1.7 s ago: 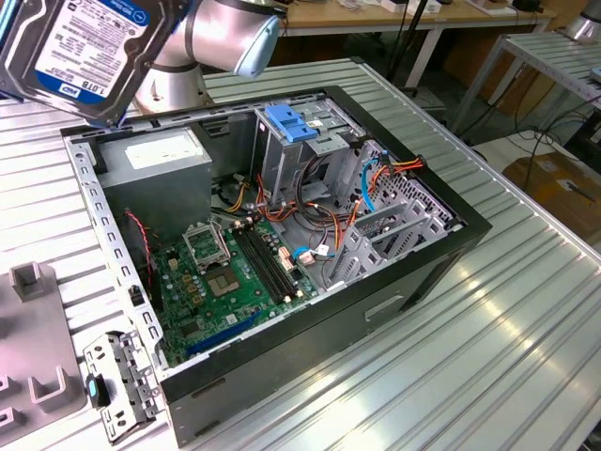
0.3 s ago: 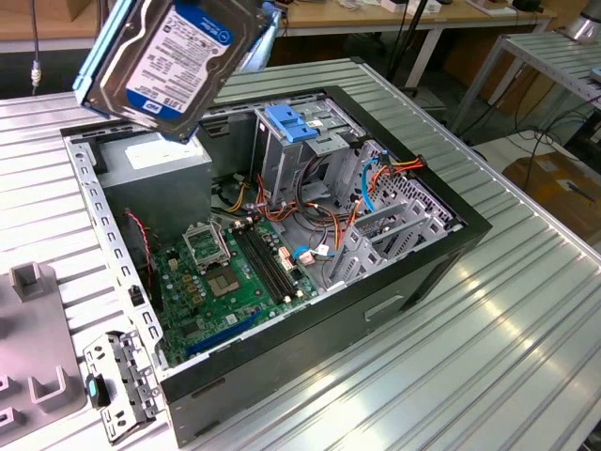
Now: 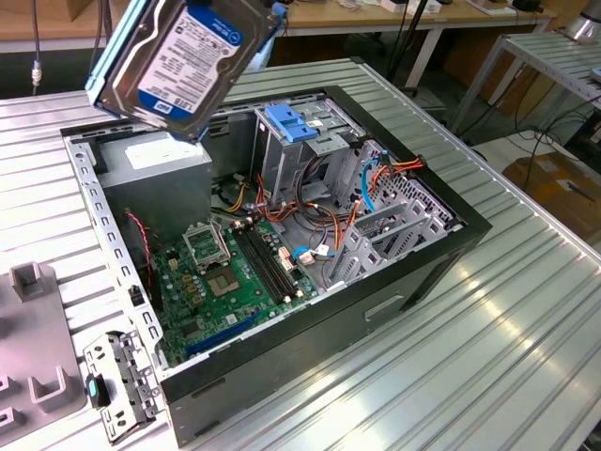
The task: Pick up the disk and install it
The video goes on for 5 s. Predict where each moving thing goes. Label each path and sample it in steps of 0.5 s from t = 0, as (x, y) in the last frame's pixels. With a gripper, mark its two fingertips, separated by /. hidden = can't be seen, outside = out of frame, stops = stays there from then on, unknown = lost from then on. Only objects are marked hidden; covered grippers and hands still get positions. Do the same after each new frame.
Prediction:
hard disk in blue caddy: (187, 57) (206, 58) (223, 59) (235, 61) (235, 61) (242, 62) (256, 64) (271, 67) (286, 69) (300, 71) (314, 71)
gripper: outside/(201, 7) outside/(229, 14) outside/(238, 12) outside/(250, 15) outside/(252, 15) outside/(252, 14) outside/(257, 15) (262, 5)/(276, 21) (287, 11)/(302, 26) (312, 14)/(327, 29) (336, 16)/(352, 31)

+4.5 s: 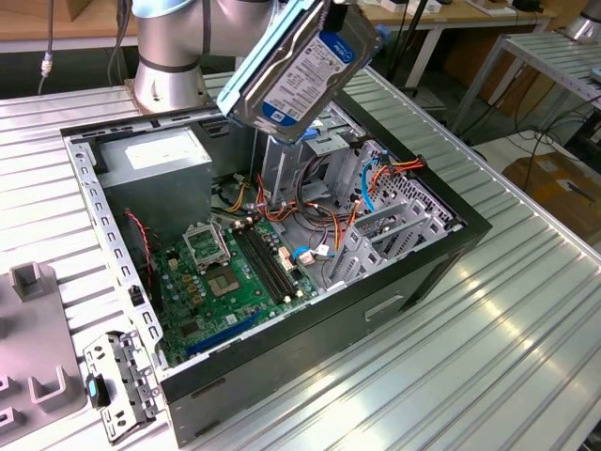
hard disk in blue caddy: (300, 71) (314, 71) (328, 71) (341, 71) (355, 70) (360, 71) (366, 72) (371, 73) (370, 74) stops
gripper: (312, 14)/(327, 29) (336, 16)/(352, 31) (361, 18)/(378, 32) (367, 18)/(383, 32) (367, 18)/(383, 32) (373, 20)/(390, 34) (381, 21)/(398, 35) (378, 23)/(395, 37) (372, 26)/(389, 40) (367, 30)/(384, 44) (365, 30)/(383, 44)

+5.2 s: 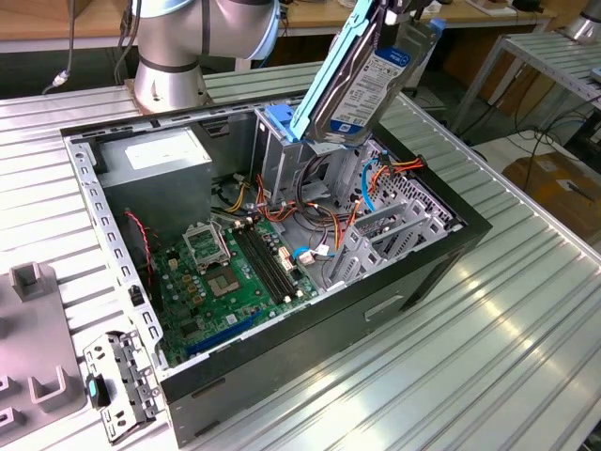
hard disk in blue caddy: (366, 77) (375, 87) (383, 97) (392, 107) (400, 116) (404, 120) (406, 123) (409, 125) (411, 128) (414, 128) (417, 128)
gripper: (365, 30)/(383, 45) (373, 35)/(390, 49) (385, 53)/(404, 68) (395, 64)/(414, 80) (401, 70)/(421, 86) (407, 73)/(426, 90) (410, 78)/(429, 95) (412, 81)/(432, 98) (412, 81)/(432, 98) (416, 79)/(435, 96) (426, 72)/(446, 89)

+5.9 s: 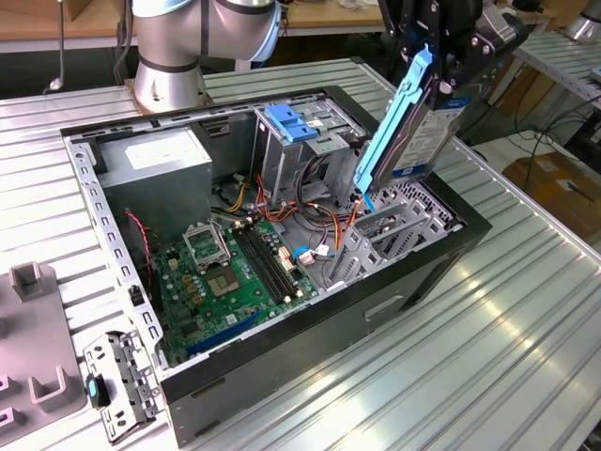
hard disk in blue caddy: (423, 129) (420, 137) (420, 142) (420, 146) (414, 155) (412, 159) (411, 164) (408, 171) (408, 174) (408, 176) (408, 179)
gripper: (422, 82)/(441, 99) (419, 92)/(438, 108) (420, 97)/(438, 114) (421, 99)/(440, 115) (413, 113)/(431, 129) (413, 116)/(431, 132) (411, 122)/(428, 139) (409, 131)/(426, 147) (410, 137)/(427, 154) stops

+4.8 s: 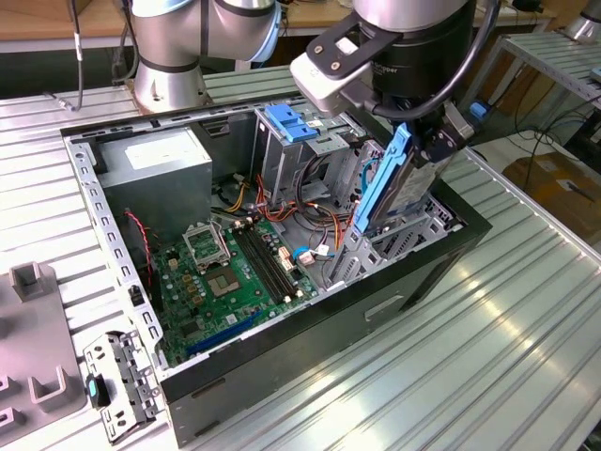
hard disk in blue caddy: (408, 178) (408, 180) (407, 182) (407, 182) (400, 195) (384, 226) (375, 244) stops
gripper: (409, 139)/(426, 156) (410, 143)/(427, 159) (409, 144)/(426, 161) (409, 144)/(426, 161) (409, 144)/(426, 161) (407, 142)/(428, 163) (405, 147)/(426, 168) (397, 154)/(416, 174) (400, 169)/(403, 171) (398, 174)/(398, 174) (395, 180)/(396, 180)

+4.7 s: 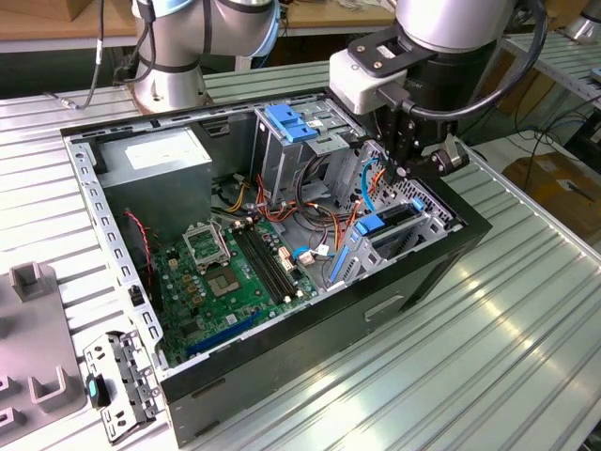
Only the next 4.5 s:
gripper: (397, 176)/(397, 176) (394, 183)/(394, 183) (391, 189)/(391, 189) (388, 194)/(388, 195) (392, 197)/(392, 197) (391, 198)/(392, 199) (391, 198)/(392, 199) (391, 198)/(392, 199) (396, 197)/(396, 197) (406, 193)/(406, 193)

